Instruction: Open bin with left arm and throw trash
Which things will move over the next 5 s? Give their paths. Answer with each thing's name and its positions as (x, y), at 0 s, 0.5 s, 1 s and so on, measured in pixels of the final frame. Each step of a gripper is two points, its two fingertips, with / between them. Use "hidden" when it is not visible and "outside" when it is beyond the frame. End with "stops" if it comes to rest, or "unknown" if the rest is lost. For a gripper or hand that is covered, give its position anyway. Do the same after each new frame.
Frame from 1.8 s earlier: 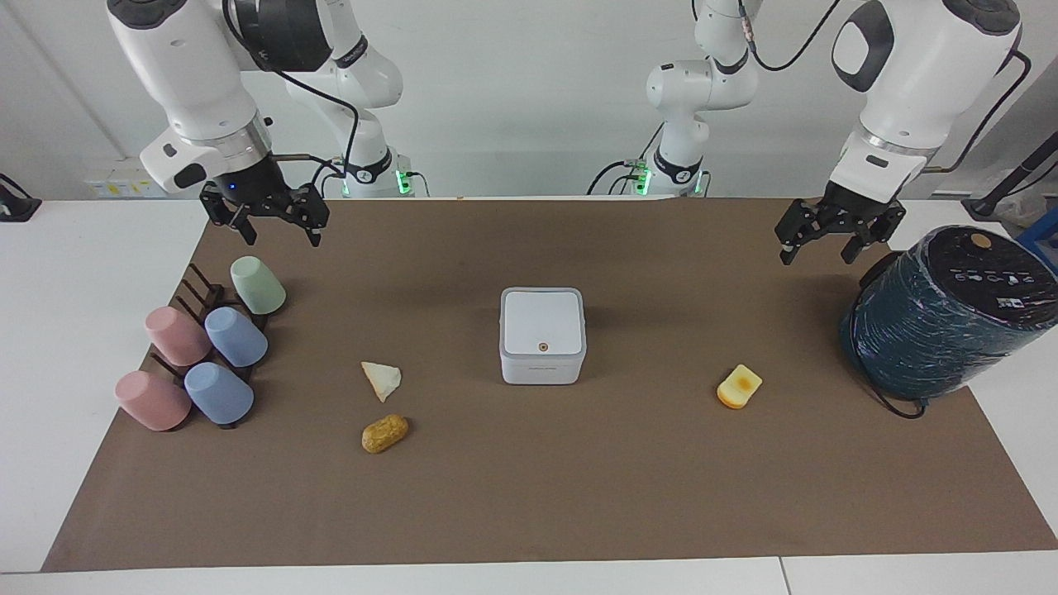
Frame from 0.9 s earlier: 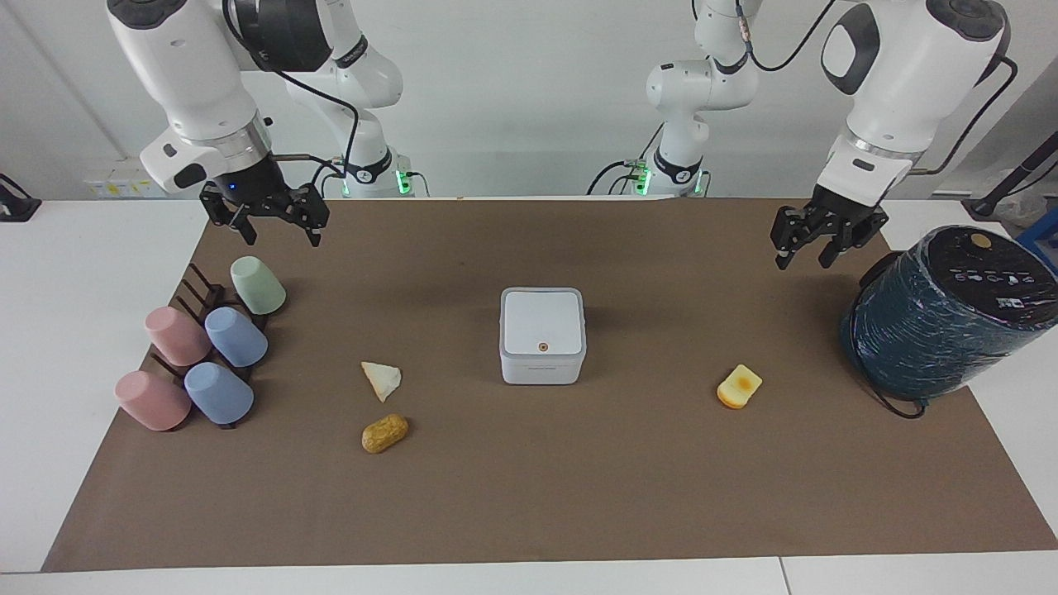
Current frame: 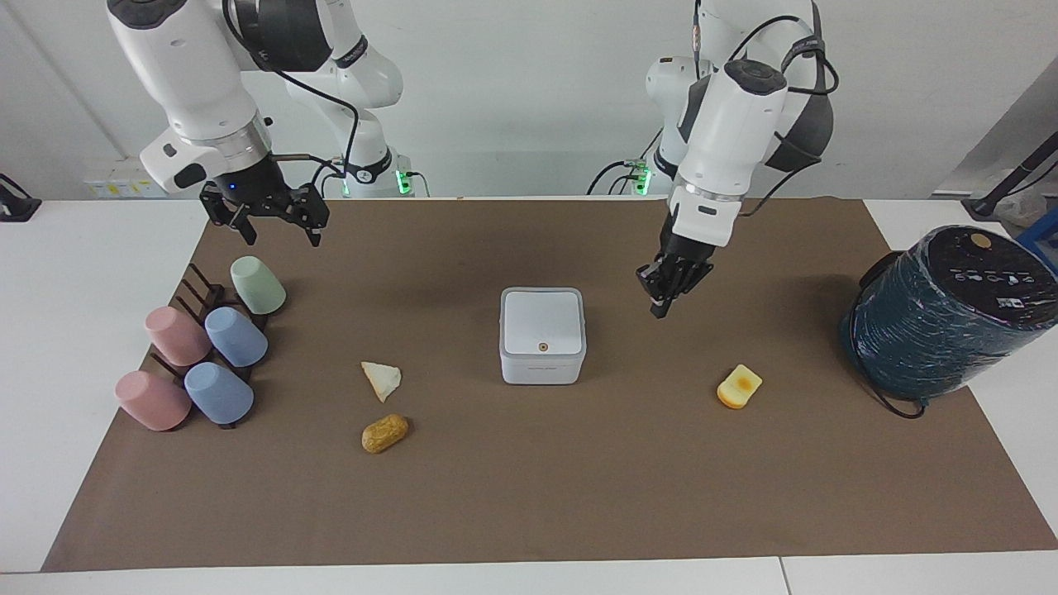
brown food nugget: (385, 433) (385, 433) (385, 433) (385, 433) (385, 433) (381, 434) (375, 435) (390, 411) (482, 354) (527, 325) (543, 330)
robot's left gripper: (654, 317)/(655, 317) (592, 332)/(593, 331) (563, 337)/(563, 337) (549, 338)/(550, 338) (548, 338)/(549, 338) (580, 330)/(580, 330) (687, 335)/(687, 335) (725, 362)/(736, 362) (729, 376)/(775, 386) (729, 388)/(774, 400) (720, 386)/(748, 395)
robot's right gripper: (254, 240)/(313, 242) (255, 240)/(314, 241) (282, 288)/(340, 289) (336, 355)/(390, 357) (353, 397)/(403, 404) (355, 422)/(402, 432) (369, 433)/(390, 438) (379, 411)/(402, 415) (480, 351)/(503, 350) (517, 325)/(539, 324) (501, 316)/(551, 315)

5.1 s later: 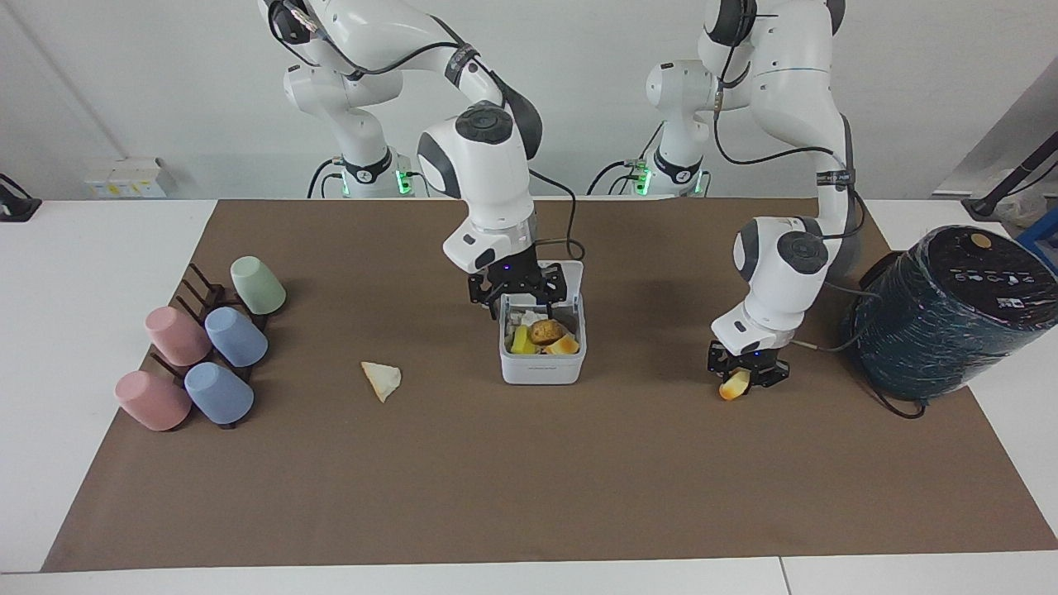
yellow bread piece: (736, 382) (721, 376) (660, 354) (595, 335) (565, 326) stops
white triangular scrap: (382, 380) (382, 380) (382, 380) (382, 380) (383, 381) (382, 381) (409, 367) (469, 346) (525, 326) stops
robot's left gripper: (725, 387)/(745, 393) (746, 381)/(751, 382) (633, 351)/(637, 351) (560, 332)/(565, 332) (542, 330)/(567, 327) (566, 314)/(606, 305) (693, 288)/(732, 275) (786, 232)/(835, 227) (789, 231)/(846, 227) (790, 234)/(847, 230) (788, 245)/(844, 241)
robot's right gripper: (494, 318)/(545, 318) (413, 342)/(466, 342) (377, 367)/(427, 361) (356, 383)/(403, 375) (369, 387)/(403, 380) (376, 387)/(393, 384) (411, 366)/(421, 365) (491, 344)/(501, 345) (524, 329)/(537, 330) (508, 324)/(551, 328) (480, 326)/(529, 331)

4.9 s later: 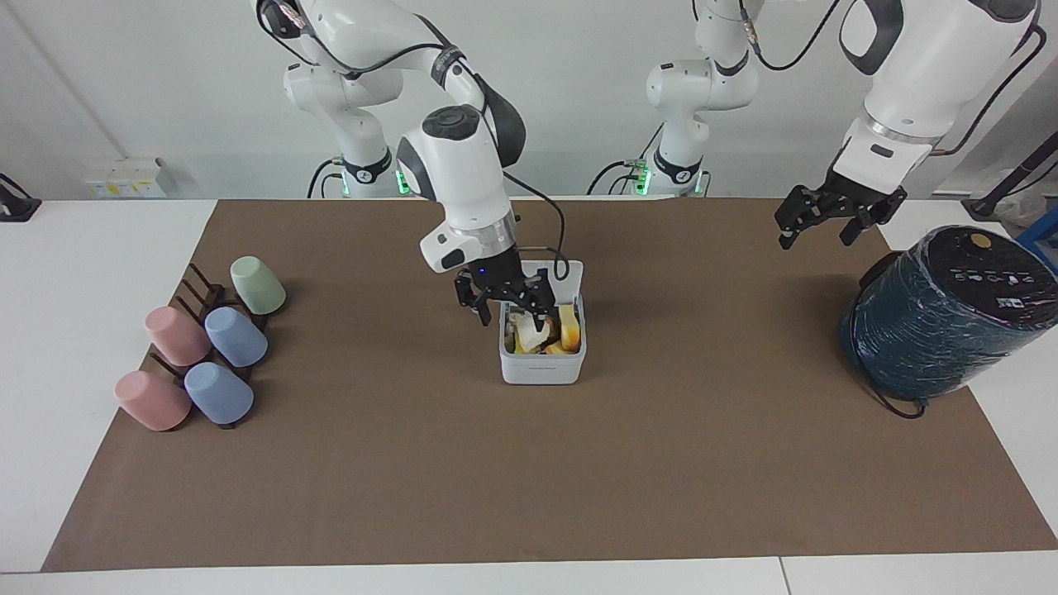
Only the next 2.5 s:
robot's right gripper: (488, 324)/(537, 329) (379, 311)/(433, 317) (265, 262)/(323, 271) (215, 235)/(276, 243) (219, 229)/(281, 236) (238, 230)/(298, 234)

